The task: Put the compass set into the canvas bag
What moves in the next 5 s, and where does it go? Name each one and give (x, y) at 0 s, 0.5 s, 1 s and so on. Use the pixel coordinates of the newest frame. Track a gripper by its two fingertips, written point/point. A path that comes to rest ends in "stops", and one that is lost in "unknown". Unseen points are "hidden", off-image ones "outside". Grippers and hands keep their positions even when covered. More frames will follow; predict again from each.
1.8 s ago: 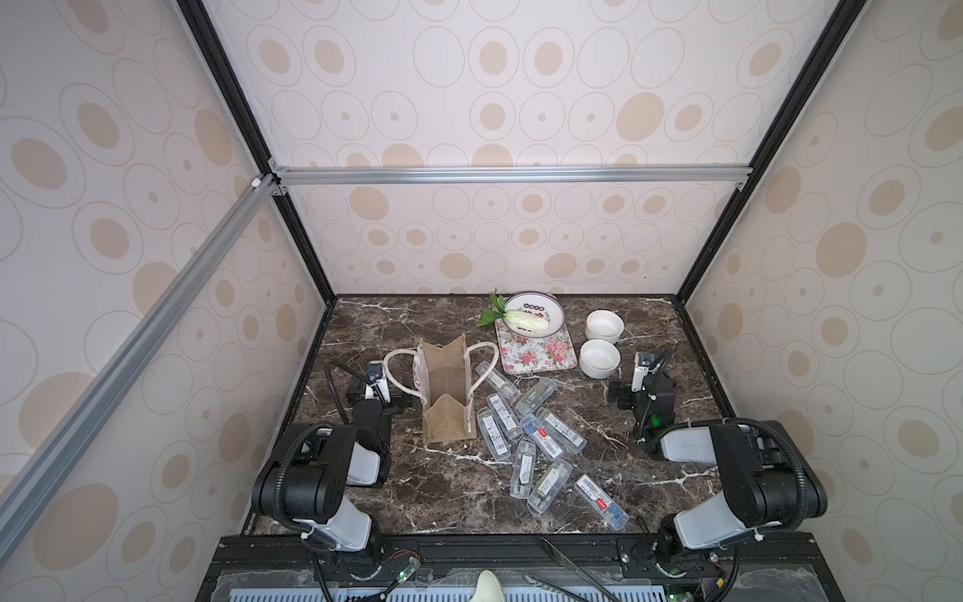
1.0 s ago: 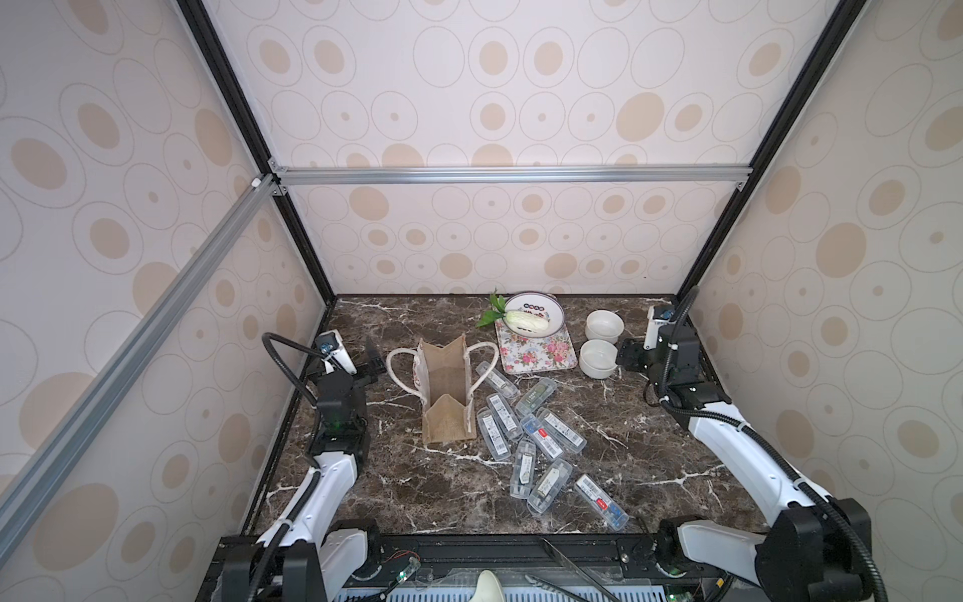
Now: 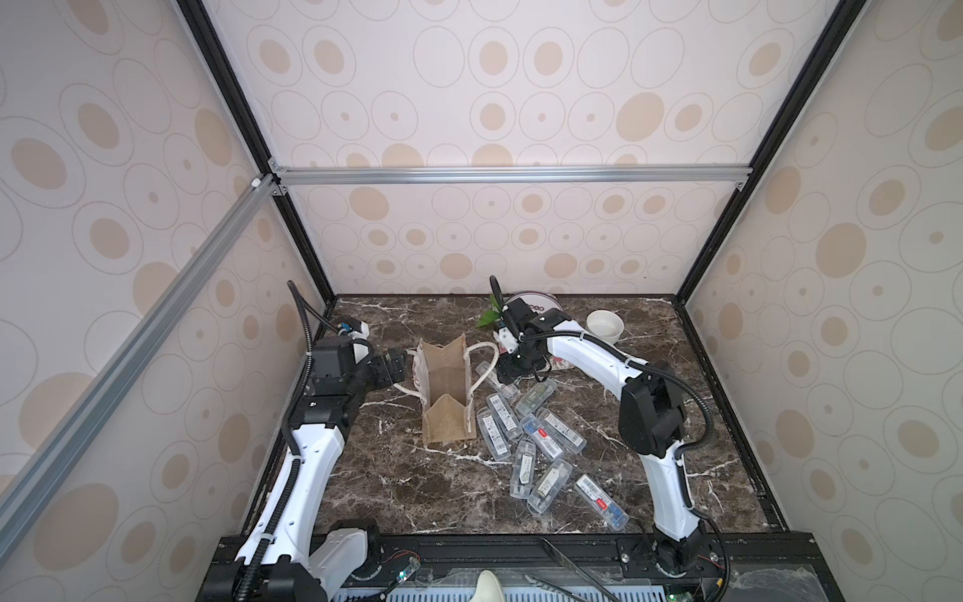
clear compass set case: (500, 382) (500, 382) (500, 382) (500, 382) (500, 383) (499, 383) (508, 360) (513, 329) (465, 338) (447, 357) (447, 375)
right gripper: (500, 381)/(521, 369) (496, 383)/(516, 371) (494, 385)/(513, 373) (493, 386)/(512, 374) (492, 387)/(509, 377) (490, 388)/(506, 377) (499, 366)/(518, 357) (505, 341)/(524, 332) (460, 352)/(479, 342) (442, 368)/(460, 358) (439, 381)/(457, 372)

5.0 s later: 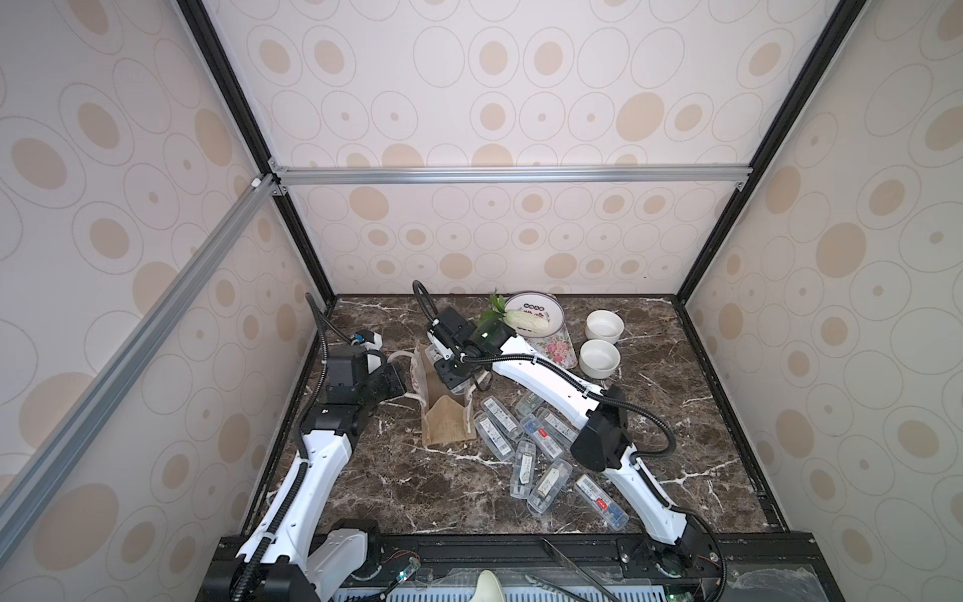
clear compass set case: (447, 375) (445, 387) (442, 398) (441, 403) stops
clear compass set case: (561, 430) (561, 430) (561, 430) (561, 430) (561, 430) (561, 430) (562, 430) (565, 432) (570, 431) (570, 429) (573, 395)
right gripper: (439, 381)/(457, 372) (437, 392)/(454, 382) (433, 400)/(453, 391) (469, 397)/(491, 388) (521, 391)/(543, 381) (550, 410)/(571, 400) (550, 425)/(571, 414) (553, 425)/(571, 416) (558, 426)/(575, 418) (558, 426)/(575, 418) (562, 393)/(581, 387)

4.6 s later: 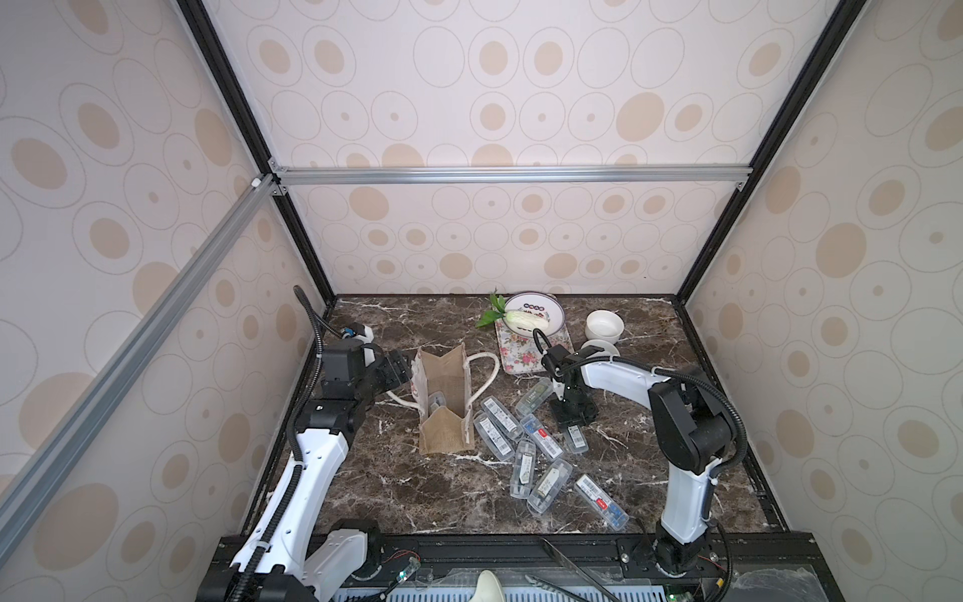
clear compass set case: (570, 429) (573, 387) (515, 345) (456, 357) (443, 375) (446, 391) stops
right gripper: (558, 426)/(575, 418) (563, 385)/(582, 379) (506, 351)/(525, 342) (447, 364)/(466, 355) (434, 380)/(452, 371) (435, 393)/(453, 384) (429, 390)/(453, 378) (453, 361)/(478, 349) (525, 399)/(550, 387) (531, 428)/(553, 417) (527, 430)/(547, 420)

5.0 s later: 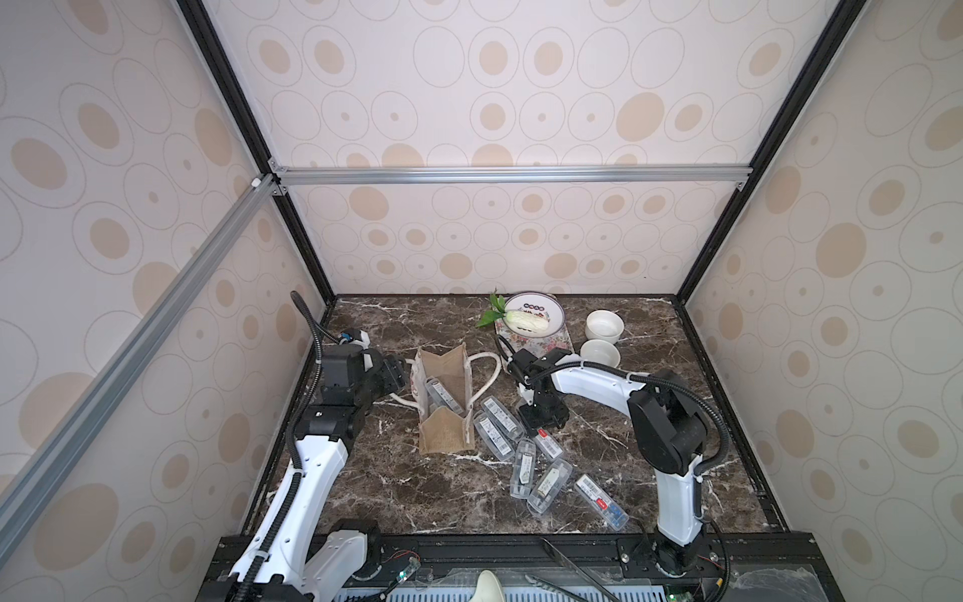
compass set case with red label: (542, 438) (545, 433) (545, 431) (547, 426) (537, 392) (498, 340) (453, 361) (446, 381) (450, 389) (457, 399) (459, 399)
right gripper: (527, 430)/(546, 420) (530, 430)/(546, 420) (530, 428)/(546, 418) (533, 424)/(550, 413) (525, 392)/(543, 382) (488, 344)/(508, 335) (442, 365)/(461, 356) (435, 384)/(453, 375) (437, 392)/(455, 383) (432, 396)/(457, 384) (450, 361)/(476, 349)

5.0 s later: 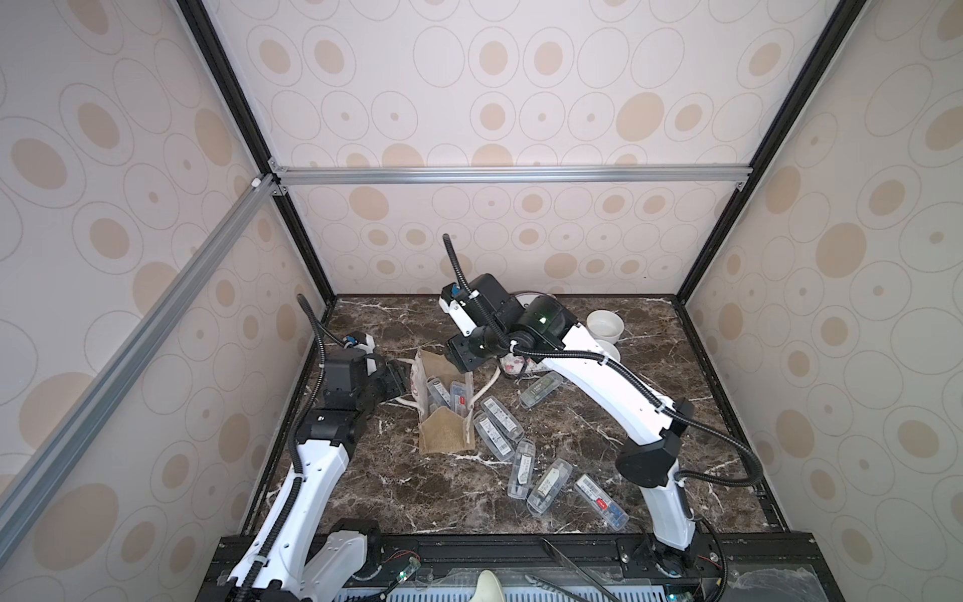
greenish clear compass set case: (540, 390) (540, 390) (540, 390) (540, 390) (540, 390) (541, 390) (546, 398) (557, 393) (552, 322) (432, 352) (440, 377)
right gripper: (450, 361)/(476, 349) (540, 385)/(563, 373) (525, 403)/(548, 396) (524, 382)/(551, 390) (531, 378)/(557, 391) (534, 379)/(556, 391) (538, 389)/(559, 396) (548, 382)/(569, 387) (540, 327)/(563, 330) (424, 364)/(444, 357) (429, 384)/(449, 375)

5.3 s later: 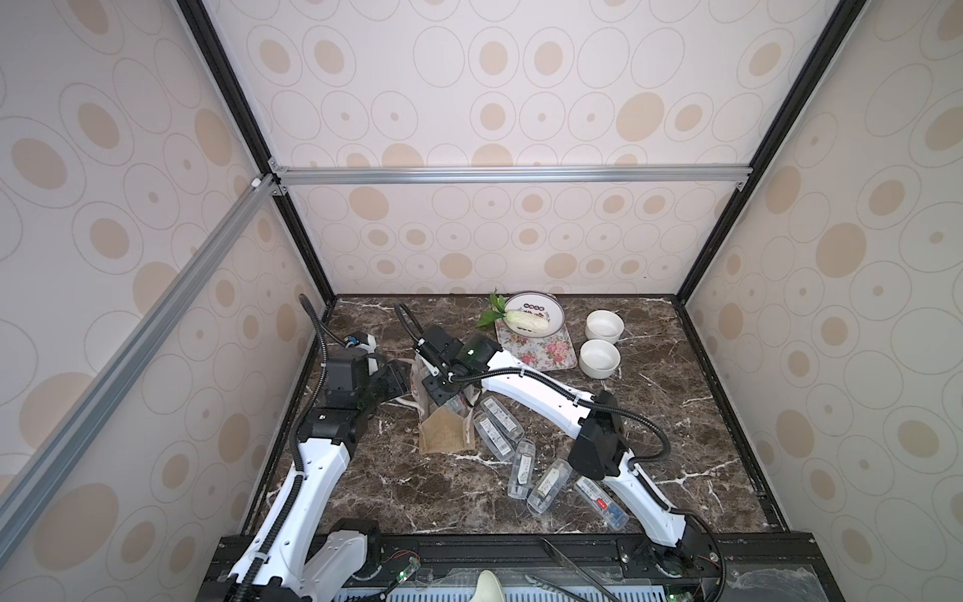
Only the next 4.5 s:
clear compass set case: (501, 417) (501, 417) (501, 417) (501, 417) (501, 417) (504, 417) (506, 417) (515, 411) (528, 402) (541, 393)
right gripper: (432, 396)/(451, 387) (431, 392)/(454, 382) (445, 378)/(471, 368) (507, 348)/(532, 341) (512, 394)/(536, 388) (503, 401)/(526, 394) (495, 407)/(516, 400) (500, 403)/(520, 396) (514, 393)/(534, 387) (529, 383)/(548, 378)

